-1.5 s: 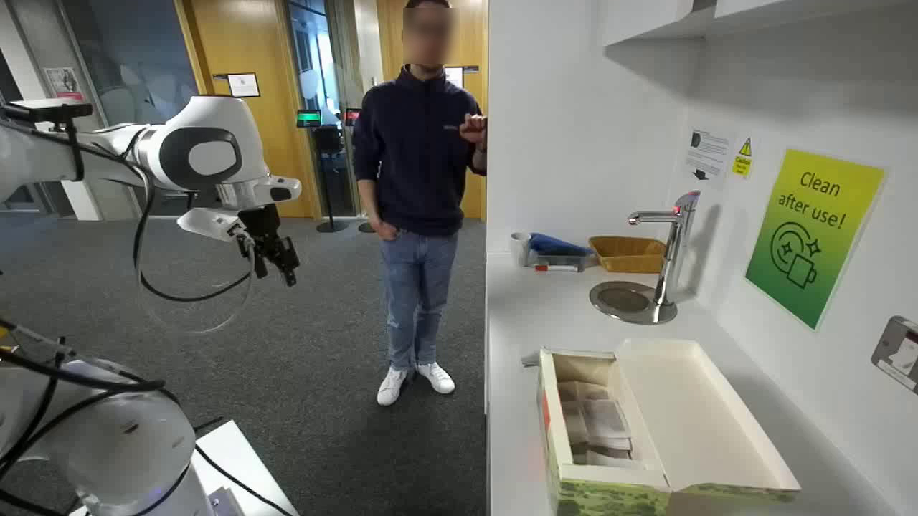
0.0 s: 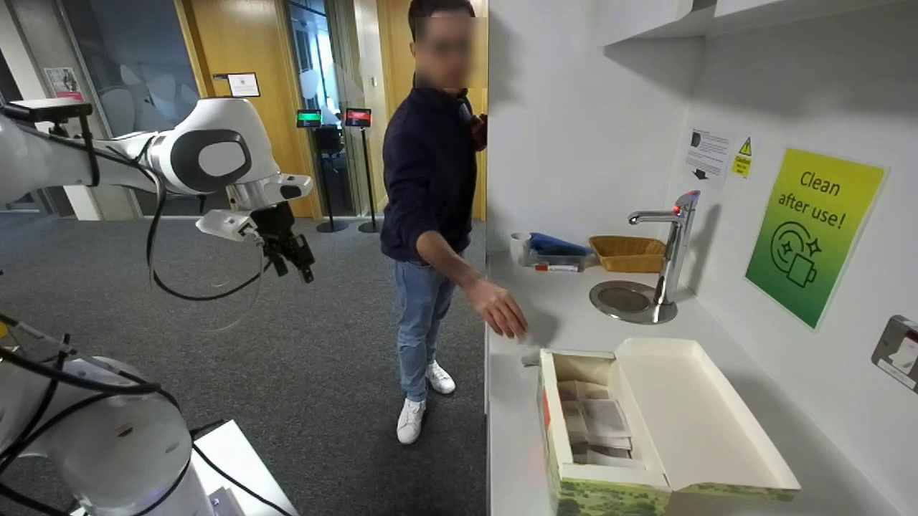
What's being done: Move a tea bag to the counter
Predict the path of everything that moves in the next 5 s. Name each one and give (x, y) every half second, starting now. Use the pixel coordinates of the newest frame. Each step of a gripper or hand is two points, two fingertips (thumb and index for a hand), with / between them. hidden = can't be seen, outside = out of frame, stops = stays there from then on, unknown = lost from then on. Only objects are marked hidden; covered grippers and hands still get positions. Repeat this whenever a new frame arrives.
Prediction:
white tea bag: (535, 360) (566, 371) (597, 381) (607, 391) (607, 400) (612, 396) stops
hand on the left: (519, 321)/(526, 338) (549, 345)/(559, 360) (579, 369)/(591, 381) (591, 387)/(605, 400) (600, 387)/(615, 400) (605, 390)/(622, 403) (576, 298)/(584, 283) (435, 277)/(430, 284) outside outside outside
hand on the right: (473, 126)/(482, 120) outside outside outside outside outside outside (468, 125)/(480, 122) (473, 100)/(483, 93) (473, 88)/(484, 80) (472, 79)/(484, 71)
gripper: (311, 282)/(286, 274) (330, 285)/(309, 275) (333, 291)/(319, 278) (337, 293)/(326, 279) (337, 293)/(326, 279) (337, 293)/(326, 279) (338, 294)/(326, 279) (348, 300)/(344, 280) (379, 312)/(385, 282) stops

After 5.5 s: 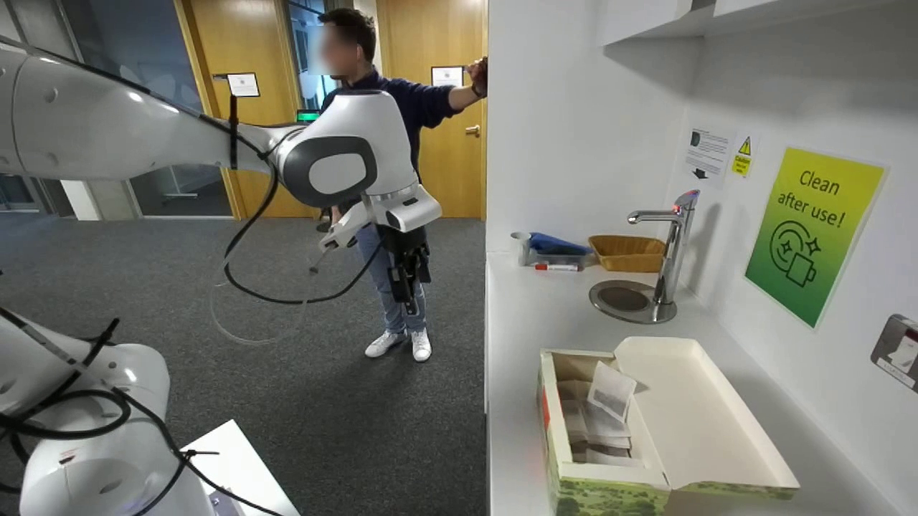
hand on the left: (341, 226)/(340, 238) outside outside outside outside (351, 217)/(351, 227) stops
gripper: (417, 314)/(427, 284) (435, 319)/(448, 286) (435, 318)/(448, 286) (435, 318)/(448, 286) (435, 320)/(447, 288) (459, 315)/(476, 285) (494, 325)/(516, 296) (536, 347)/(562, 315) (567, 353)/(592, 321) (581, 361)/(602, 329) (589, 372)/(608, 341)

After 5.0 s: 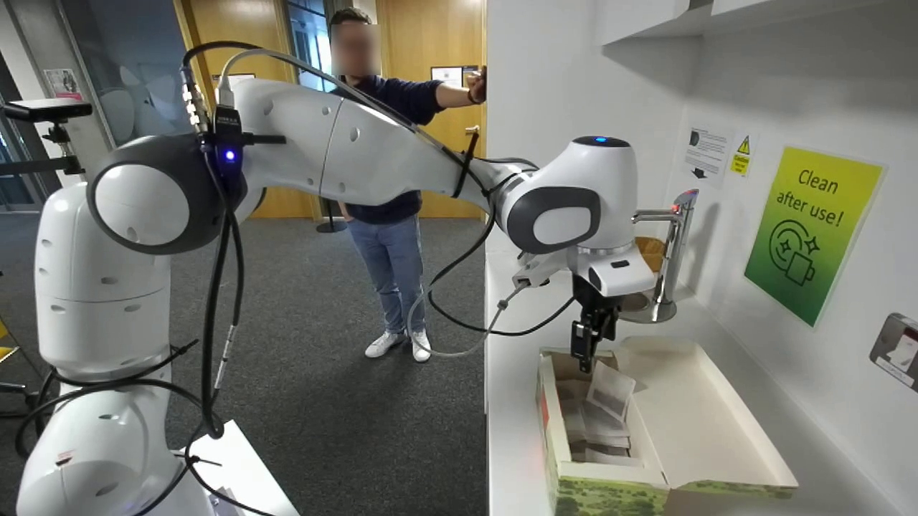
white tea bag: (611, 390) (611, 390) (611, 390) (611, 390) (611, 390) (611, 392) (611, 394) (610, 391) (604, 375) (590, 338) (575, 301)
gripper: (589, 372)/(608, 341) (591, 374)/(609, 342) (586, 375)/(605, 344) (584, 375)/(602, 345) (591, 390)/(611, 359) (593, 405)/(614, 374) (597, 407)/(611, 387) (605, 398)/(606, 396) (607, 390)/(608, 389) (596, 349)/(596, 349) (574, 309)/(574, 308)

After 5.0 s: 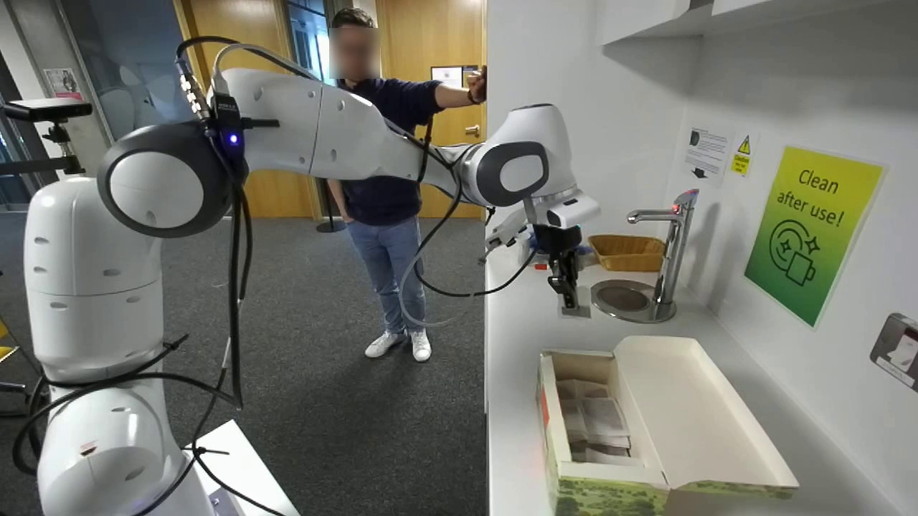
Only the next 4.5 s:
white tea bag: (575, 301) (549, 299) (546, 312) (550, 328) (549, 337) (548, 340) stops
gripper: (574, 309)/(574, 308) (545, 297)/(545, 297) (542, 317)/(542, 317) (548, 332)/(548, 332) (548, 336)/(549, 331) (558, 325)/(560, 306) (557, 292)/(558, 267) (539, 297)/(541, 271) (507, 331)/(508, 304) (477, 341)/(472, 314)

